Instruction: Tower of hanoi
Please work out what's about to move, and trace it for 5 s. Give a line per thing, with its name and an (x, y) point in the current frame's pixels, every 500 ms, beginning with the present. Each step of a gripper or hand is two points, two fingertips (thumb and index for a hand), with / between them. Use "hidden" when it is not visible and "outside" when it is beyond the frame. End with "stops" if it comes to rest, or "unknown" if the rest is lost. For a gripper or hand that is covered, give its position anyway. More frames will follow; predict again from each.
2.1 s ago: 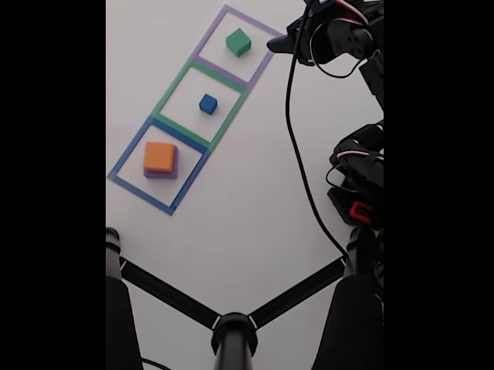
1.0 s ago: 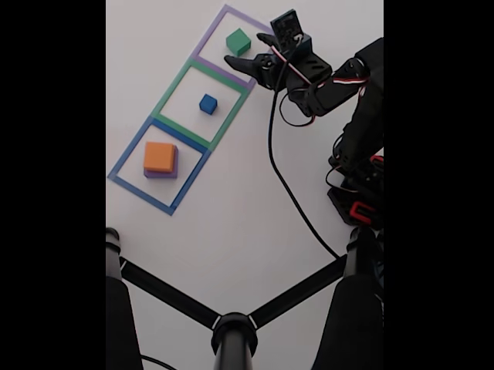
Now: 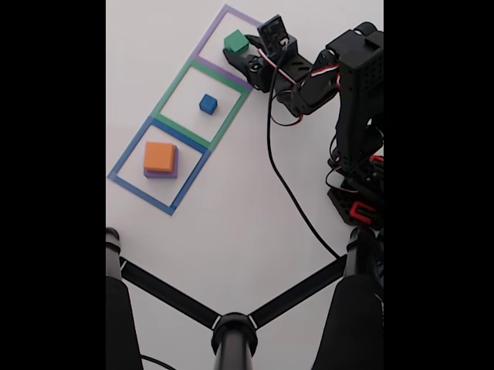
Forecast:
green cube: (236, 43) (235, 38) (231, 23) (233, 48) (233, 81) (214, 119) (173, 140) (157, 148) (152, 151) (154, 150) (157, 150)
black robot gripper: (224, 50)/(245, 36) (224, 44)/(245, 31) (221, 33)/(242, 16) (225, 61)/(246, 41) (227, 98)/(244, 70) (210, 136)/(221, 102) (168, 155)/(176, 126) (151, 162)/(158, 135) (146, 163)/(153, 138) (142, 164)/(149, 134) (134, 166)/(141, 129)

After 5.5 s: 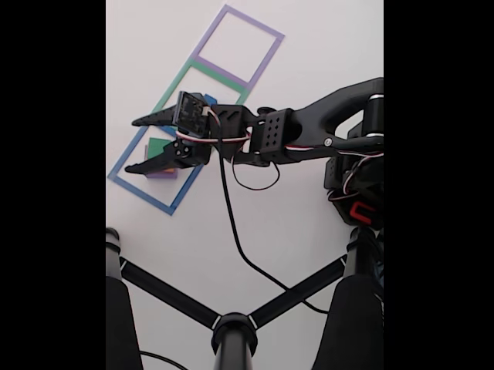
black robot gripper: (126, 169)/(133, 123) (178, 119)/(184, 89) (230, 69)/(236, 54) (230, 75)/(241, 57) (217, 96)/(234, 69) (205, 116)/(227, 82) (200, 118)/(220, 86) (194, 121)/(214, 89) (199, 115)/(214, 93) (200, 107)/(211, 92) (197, 102)/(207, 87)

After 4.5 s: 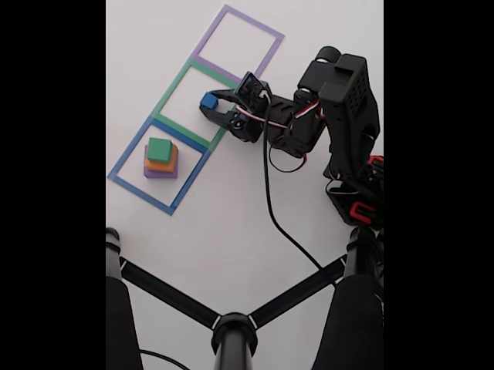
small blue cube: (209, 102) (206, 97) (205, 86) (233, 81) (243, 95) (207, 116) (180, 131) (161, 141) (159, 144) (155, 146) (154, 146)
black robot gripper: (200, 107)/(211, 92) (197, 102)/(207, 87) (197, 94)/(208, 76) (225, 94)/(237, 71) (235, 110)/(245, 82) (199, 127)/(208, 104) (172, 142)/(178, 120) (153, 151)/(158, 131) (150, 154)/(155, 133) (145, 157)/(149, 133) (140, 154)/(145, 127)

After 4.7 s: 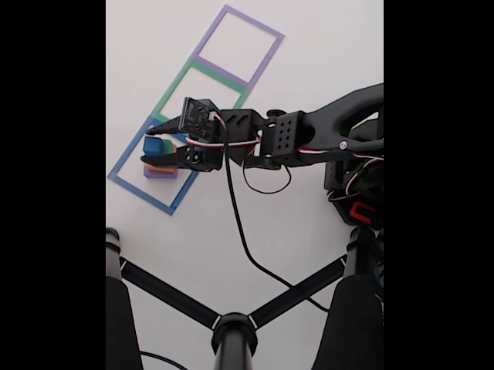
black robot gripper: (141, 159)/(146, 132) (139, 151)/(144, 124) (145, 139)/(150, 114) (187, 111)/(190, 94) (211, 96)/(214, 84) (219, 103)/(223, 95) (235, 108)/(239, 108) (245, 108)/(248, 110) (248, 110)/(251, 112) stops

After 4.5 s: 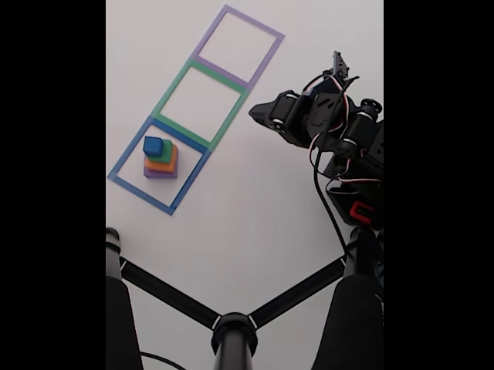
green cube: (160, 151) (160, 151) (160, 151) (160, 151) (160, 151) (160, 151) (160, 151) (154, 154) (184, 73) (231, 30) (240, 28)
small blue cube: (154, 146) (154, 146) (154, 146) (154, 146) (154, 146) (154, 146) (154, 146) (147, 150) (178, 65) (228, 20) (236, 17)
orange block: (161, 158) (161, 158) (161, 158) (161, 158) (161, 158) (161, 158) (161, 158) (157, 161) (184, 82) (229, 39) (238, 37)
purple block: (161, 162) (161, 162) (161, 162) (161, 162) (161, 162) (161, 162) (161, 162) (160, 165) (185, 90) (229, 48) (237, 46)
human hand: outside outside outside outside outside (214, 110)/(146, 104) (180, 152)/(140, 152) (178, 157)/(140, 160) (204, 85)/(168, 82) (248, 46)/(214, 35) (262, 43)/(221, 30)

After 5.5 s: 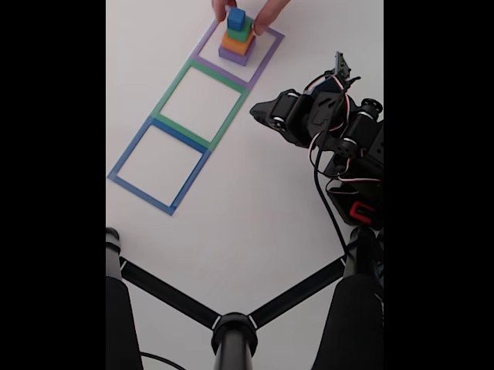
black robot gripper: (250, 112)/(252, 114) (250, 112)/(252, 114) (250, 112)/(252, 114) (249, 112)/(252, 114) (249, 113)/(251, 114) (233, 94)/(236, 96) (218, 75)/(222, 77) (215, 33)/(222, 28) (228, 17)/(243, 7) (240, 19)/(264, 5) (252, 20)/(284, 3)
human hand: (258, 32)/(220, 19) (255, 18)/(228, 5) outside outside outside outside outside outside outside outside outside

